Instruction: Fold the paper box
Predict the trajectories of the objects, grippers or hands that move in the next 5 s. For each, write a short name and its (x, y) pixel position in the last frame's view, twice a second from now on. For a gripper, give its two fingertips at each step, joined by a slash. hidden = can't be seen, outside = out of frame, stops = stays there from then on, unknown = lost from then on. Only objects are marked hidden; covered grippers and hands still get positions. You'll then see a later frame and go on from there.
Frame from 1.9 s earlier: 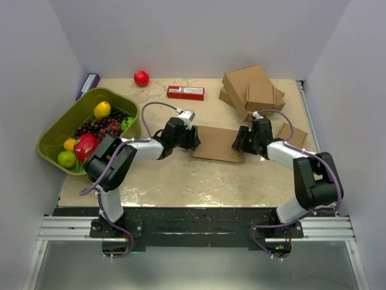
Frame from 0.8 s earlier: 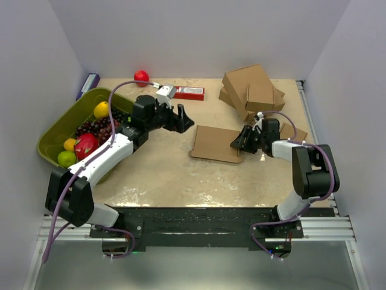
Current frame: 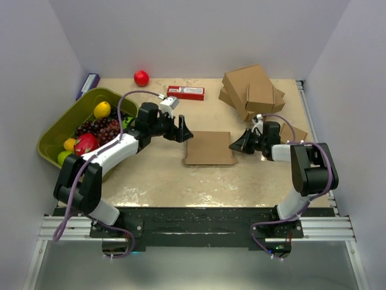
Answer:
robot's left gripper: (180, 130)/(192, 135) (179, 135)/(192, 138) (180, 136)/(192, 138) (183, 144)/(194, 144) (190, 144)/(193, 143) (189, 143)/(192, 143) (187, 143)/(190, 142) (187, 143)/(189, 142) (187, 142)/(189, 141) (185, 144)/(190, 142) (177, 137)/(185, 136)
robot's right gripper: (230, 147)/(230, 147) (229, 151)/(229, 151) (228, 150)/(228, 150) (229, 150)/(229, 150) (228, 149)/(231, 150) (207, 149)/(223, 143) (192, 168)/(207, 155) (198, 163)/(211, 153) (201, 157)/(210, 150) (204, 155)/(209, 151) (211, 153)/(216, 149)

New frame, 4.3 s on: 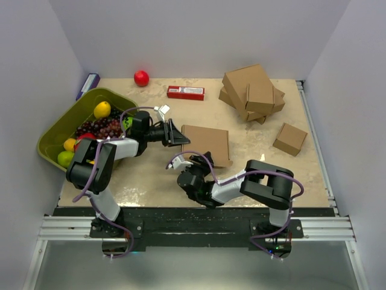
brown paper box: (206, 147) (210, 145) (209, 144) (203, 147) (199, 159) (195, 164) (192, 165) (194, 163) (193, 163) (193, 161) (201, 157)
robot's left gripper: (187, 142)/(190, 141) (182, 140)/(189, 139) (167, 127)/(178, 130) (165, 117)/(175, 132) (181, 134)/(186, 153) (186, 141)/(187, 157) (189, 150)/(188, 157) (190, 147)/(190, 153) (188, 146)/(187, 152) (186, 145)/(185, 150) (177, 129)/(182, 143)
robot's right gripper: (202, 156)/(208, 151) (208, 156)/(212, 152) (210, 145)/(216, 141) (205, 151)/(210, 145) (202, 162)/(205, 156) (199, 167)/(202, 161) (198, 167)/(201, 161) (200, 162)/(210, 148) (198, 164)/(207, 151) (198, 163)/(202, 156) (205, 155)/(209, 150)

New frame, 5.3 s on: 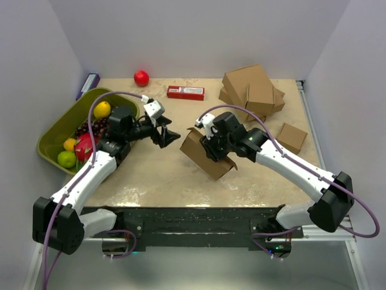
brown paper box: (207, 155) (211, 157) (210, 157) (210, 158) (210, 158) (211, 159) (213, 161) (214, 162) stops
robot's left gripper: (172, 122)/(180, 135) (182, 124)/(188, 135) (186, 126)/(190, 134) (189, 126)/(192, 133) (191, 130)/(193, 133) (194, 132)/(194, 133) (195, 135)/(195, 135) (195, 138)/(195, 138) (193, 141)/(193, 141) (192, 142)/(192, 142) (191, 144)/(191, 144)
robot's right gripper: (209, 155)/(214, 150) (211, 157)/(216, 151) (211, 157)/(215, 152) (210, 158)/(215, 153) (210, 158)/(214, 153) (211, 158)/(215, 153) (213, 160)/(217, 154) stops

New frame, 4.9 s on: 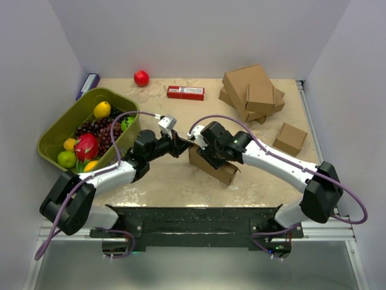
robot's right gripper: (212, 162)/(217, 157) (212, 162)/(216, 157) (211, 161)/(216, 155) (211, 161)/(215, 155) (211, 160)/(215, 154) (210, 161)/(218, 152) (217, 154)/(234, 146) (234, 163)/(246, 160) (239, 163)/(244, 162) (241, 162)/(241, 162) (241, 159)/(241, 159)

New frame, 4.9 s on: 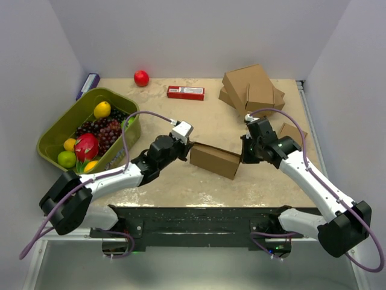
robot's right gripper: (241, 160)/(241, 160) (242, 158)/(242, 158) (242, 158)/(242, 158) (241, 157)/(241, 157) (241, 157)/(241, 157) (240, 156)/(240, 156) (243, 157)/(243, 157) (245, 159)/(245, 159) (245, 158)/(245, 158) (237, 151)/(254, 154) (239, 152)/(252, 159)

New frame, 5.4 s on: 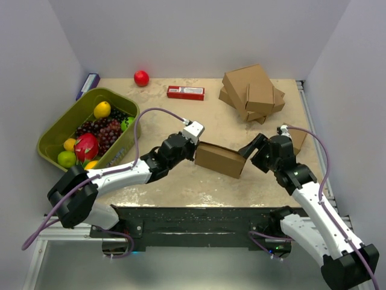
brown paper box: (220, 159) (220, 160) (221, 161) (223, 161) (225, 163) (226, 165) (228, 167) (231, 167) stops
robot's left gripper: (198, 144)/(198, 144) (198, 144)/(198, 144) (199, 145)/(199, 145) (202, 144)/(202, 144) (201, 145)/(202, 146) (197, 148)/(202, 152) (198, 149)/(204, 153) (200, 148)/(207, 153) (202, 148)/(211, 154) (200, 138)/(212, 144) (205, 139)/(216, 144)
robot's right gripper: (240, 150)/(252, 159) (240, 149)/(251, 159) (242, 152)/(250, 160) (249, 154)/(255, 160) (251, 150)/(261, 160) (250, 150)/(260, 161) (249, 151)/(259, 161) (248, 151)/(258, 161) (248, 150)/(259, 160) (251, 150)/(263, 160) (251, 154)/(262, 164)

